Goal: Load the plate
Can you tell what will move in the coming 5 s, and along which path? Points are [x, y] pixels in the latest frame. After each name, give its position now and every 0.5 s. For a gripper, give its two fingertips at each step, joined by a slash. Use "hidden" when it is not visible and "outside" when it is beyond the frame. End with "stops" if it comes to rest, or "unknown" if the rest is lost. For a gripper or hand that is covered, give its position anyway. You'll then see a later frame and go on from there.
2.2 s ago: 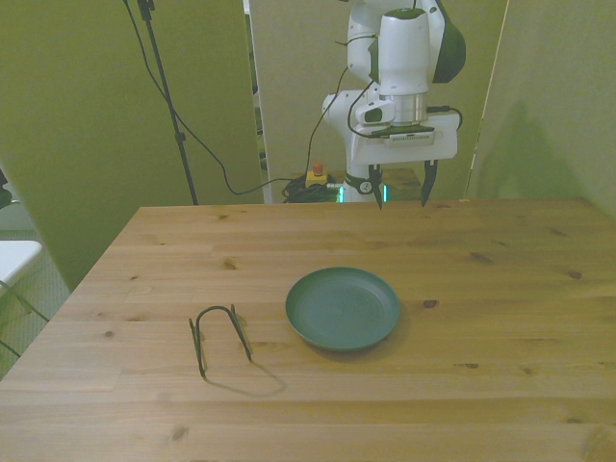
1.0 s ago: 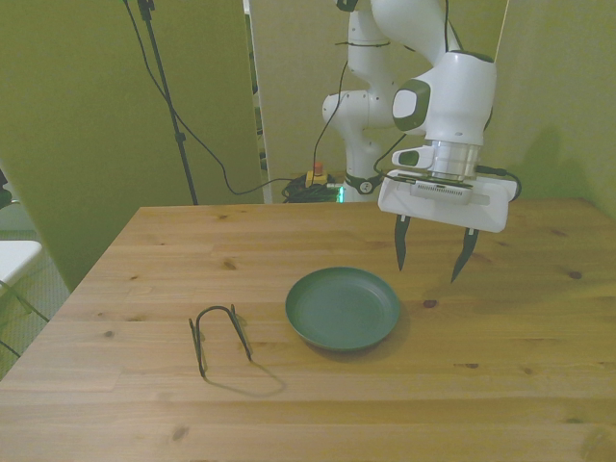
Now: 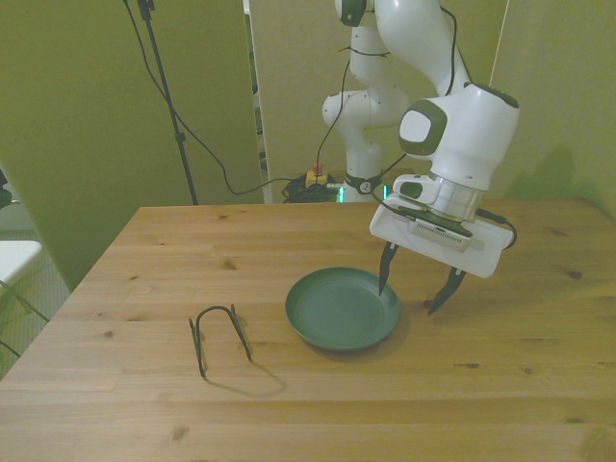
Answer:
green plate: [343, 309] [343, 309] [343, 308] [343, 306] [346, 295] [353, 285] [383, 270] [411, 238] [412, 231] [401, 233] [358, 235]
robot gripper: [379, 295]/[428, 315] [382, 299]/[418, 313] [385, 303]/[408, 311] [388, 306]/[399, 309] [392, 300]/[399, 302] [401, 290]/[404, 292] [430, 259]/[434, 262] [460, 217]/[464, 220] [460, 208]/[464, 211] [448, 207]/[452, 209] [398, 202]/[402, 203]

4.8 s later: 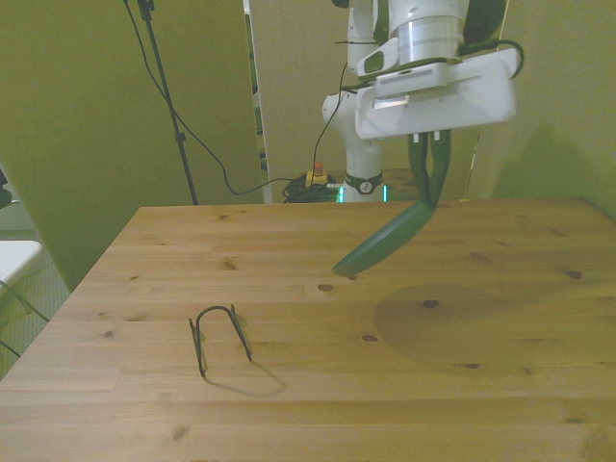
green plate: [384, 238] [318, 230] [264, 225] [235, 232] [210, 246] [185, 259] [183, 271] [187, 282] [191, 292] [188, 297] [195, 306]
robot gripper: [429, 207]/[433, 209] [350, 196]/[354, 196] [287, 192]/[290, 191] [252, 199]/[254, 198] [220, 212]/[221, 211] [187, 225]/[188, 223] [183, 236]/[184, 234] [186, 247]/[187, 245] [191, 259]/[192, 257] [190, 267]/[191, 265] [188, 272]/[190, 259]

